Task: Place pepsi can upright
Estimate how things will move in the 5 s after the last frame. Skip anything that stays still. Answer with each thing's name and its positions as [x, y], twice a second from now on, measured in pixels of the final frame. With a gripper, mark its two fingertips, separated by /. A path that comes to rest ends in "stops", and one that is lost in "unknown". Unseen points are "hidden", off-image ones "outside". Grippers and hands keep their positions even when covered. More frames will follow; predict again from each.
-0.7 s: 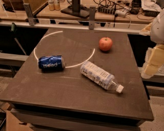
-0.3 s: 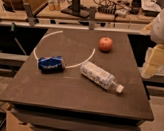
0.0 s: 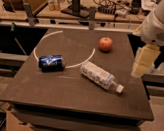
blue pepsi can: [52, 62] [52, 62] [52, 62] [52, 62] [52, 62] [52, 63] [52, 62] [51, 63] [50, 63] [48, 58] [49, 46]
robot gripper: [135, 75]/[134, 34] [109, 73]/[112, 33] [90, 70]/[94, 31] [76, 70]/[81, 32] [65, 74]/[71, 36] [55, 77]/[61, 39] [49, 79]/[54, 41] [46, 78]/[50, 43] [45, 74]/[48, 51] [44, 66]/[46, 53] [45, 54]/[47, 41]

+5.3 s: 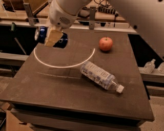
blue pepsi can: [51, 37] [61, 33] [67, 34] [71, 39] [75, 44] [77, 46] [79, 48] [81, 50] [83, 50] stops
robot gripper: [47, 45]/[49, 33] [57, 40]/[57, 27] [63, 40]/[63, 28] [67, 44]/[68, 33] [72, 48]/[73, 37] [74, 50]/[75, 39] [75, 52]/[77, 41] [80, 55]/[82, 40] [90, 59]/[92, 34] [99, 56]/[102, 31] [112, 51]/[120, 24]

